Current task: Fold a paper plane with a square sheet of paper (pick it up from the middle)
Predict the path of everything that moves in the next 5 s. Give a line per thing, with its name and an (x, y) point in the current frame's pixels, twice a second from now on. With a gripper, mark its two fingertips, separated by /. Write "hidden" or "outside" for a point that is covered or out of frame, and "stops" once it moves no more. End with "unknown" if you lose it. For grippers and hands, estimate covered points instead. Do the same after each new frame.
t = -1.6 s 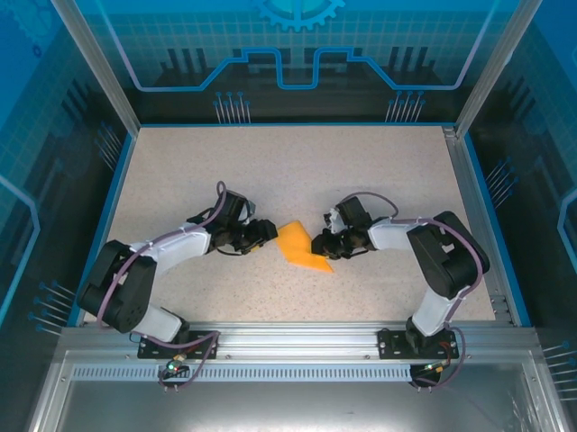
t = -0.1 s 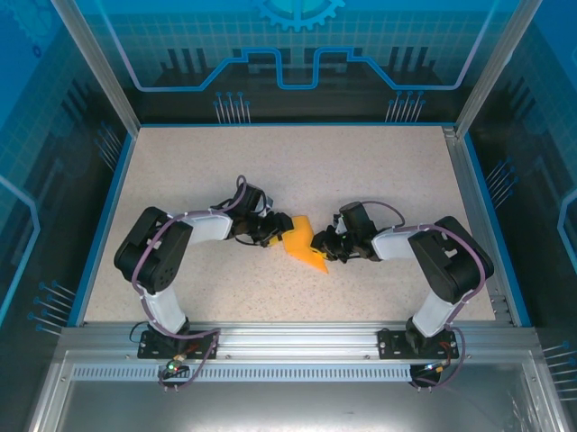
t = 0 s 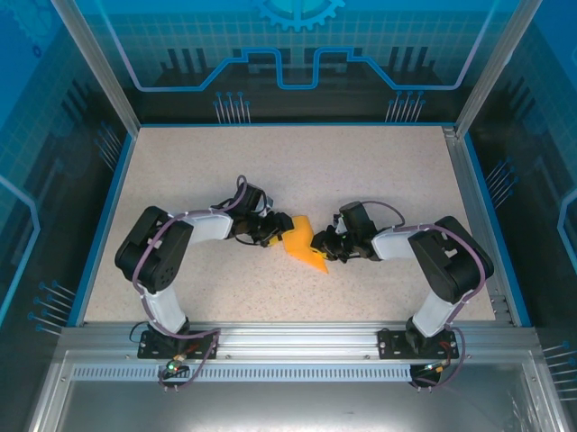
orange folded paper: (302, 243) (302, 242) (302, 241) (304, 237) (304, 234) (304, 233) (301, 236) (300, 233) (298, 234) stops
robot's left gripper: (282, 238)/(293, 230) (286, 233)/(294, 227) (290, 233)/(292, 231) (292, 228)/(292, 228) (290, 225)/(290, 225) (290, 224)/(290, 224) (280, 227)/(291, 218) (281, 228)/(291, 219) (286, 224)/(286, 224) stops
robot's right gripper: (311, 247)/(315, 250) (311, 246)/(314, 250) (310, 246)/(315, 250) (315, 230)/(325, 231) (298, 264)/(308, 254) (305, 255)/(310, 250) stops

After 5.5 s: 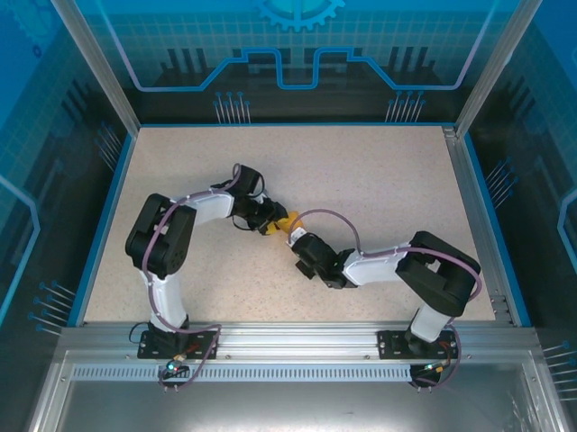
orange folded paper: (296, 233) (295, 230) (295, 230) (292, 231) (290, 231) (288, 232) (287, 232) (287, 232) (285, 234) (283, 236) (281, 239)
robot's left gripper: (279, 228)/(287, 221) (263, 218)/(276, 208) (264, 224)/(274, 216) (271, 226)/(286, 214) (276, 227)/(284, 220) (278, 226)/(278, 226) (278, 226)/(278, 226) (278, 226)/(278, 226) (267, 226)/(280, 216) (260, 227)/(275, 215) (269, 232)/(272, 229)
robot's right gripper: (307, 252)/(308, 251) (308, 249)/(308, 249) (306, 250)/(307, 249) (303, 249)/(305, 249) (296, 253)/(300, 250) (294, 255)/(299, 251) (293, 254)/(299, 249) (292, 253)/(296, 250) (297, 251)/(298, 250) (296, 254)/(298, 252) (291, 257)/(295, 254)

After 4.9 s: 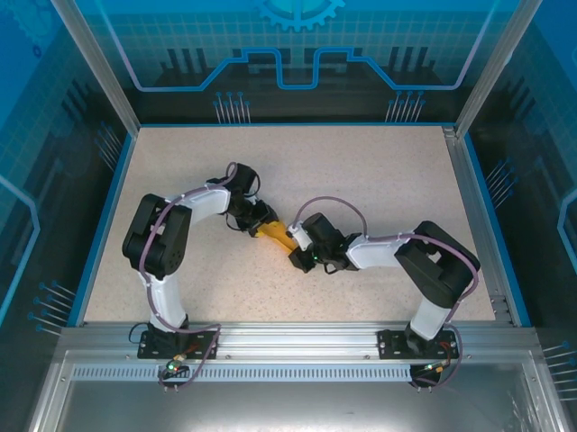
robot's left gripper: (266, 232)/(275, 226) (270, 231)/(270, 231) (270, 231)/(270, 231) (269, 230)/(269, 230) (269, 228)/(269, 228) (268, 227)/(269, 227) (268, 227)/(269, 227) (259, 230)/(271, 221) (251, 225)/(261, 218) (262, 232)/(269, 227) (276, 234)/(282, 229)

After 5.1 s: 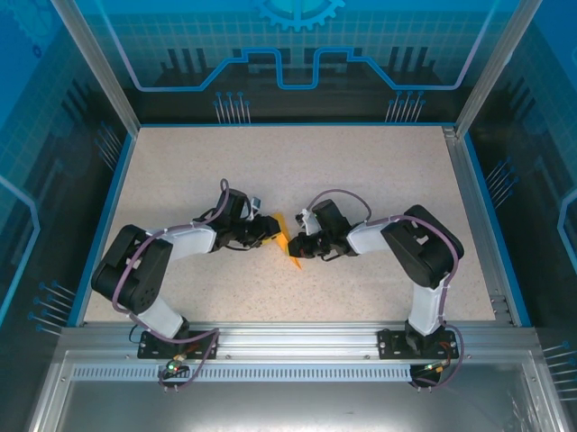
robot's right gripper: (287, 252)/(287, 252) (287, 251)/(287, 251) (288, 250)/(288, 250) (288, 249)/(289, 250) (291, 253)/(291, 253) (292, 256)/(294, 257) (293, 257)/(295, 258) (295, 260)/(296, 260) (297, 262)/(299, 262) (298, 254)/(298, 254) (287, 252)/(287, 252)

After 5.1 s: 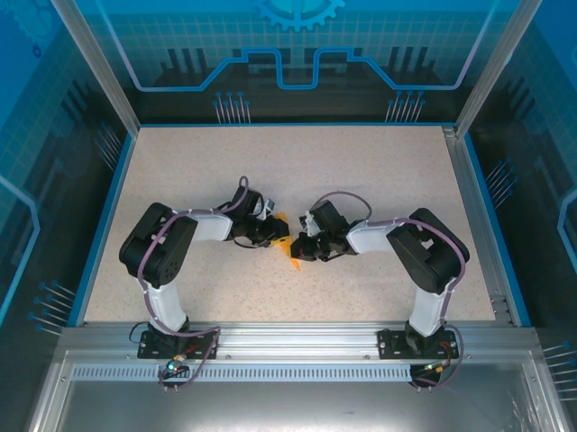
robot's left gripper: (283, 240)/(289, 236) (283, 240)/(289, 236) (283, 240)/(289, 236) (283, 240)/(289, 236) (283, 238)/(289, 233) (279, 230)/(285, 226) (257, 210)/(263, 204) (250, 199)/(261, 191) (266, 234)/(283, 227) (266, 234)/(281, 228) (267, 236)/(273, 234)
robot's right gripper: (291, 256)/(291, 256) (293, 257)/(293, 257) (284, 255)/(284, 256) (287, 259)/(287, 259) (289, 258)/(289, 258) (289, 258)/(289, 258) (289, 258)/(289, 258) (293, 253)/(297, 254) (297, 234)/(305, 235) (291, 243)/(300, 244) (289, 247)/(294, 247)

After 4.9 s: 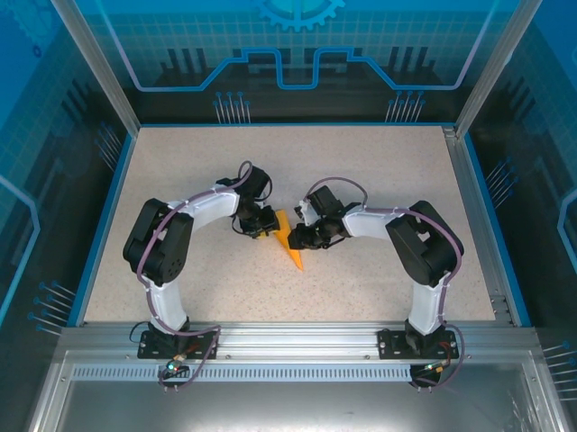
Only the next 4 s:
orange folded paper: (282, 235) (279, 239) (299, 219) (302, 219) (305, 219) stops
robot's left gripper: (267, 235)/(275, 232) (267, 239)/(270, 238) (257, 224)/(265, 221) (253, 225)/(261, 222) (251, 225)/(259, 221) (243, 221)/(251, 217) (174, 213)/(201, 201) (172, 212)/(201, 205) (180, 207)/(210, 202)
robot's right gripper: (290, 246)/(295, 247) (285, 248)/(288, 248) (305, 229)/(305, 229) (313, 229)/(314, 229) (309, 232)/(316, 231) (301, 225)/(318, 224) (392, 194)/(418, 198) (385, 203)/(408, 202) (372, 205)/(402, 201)

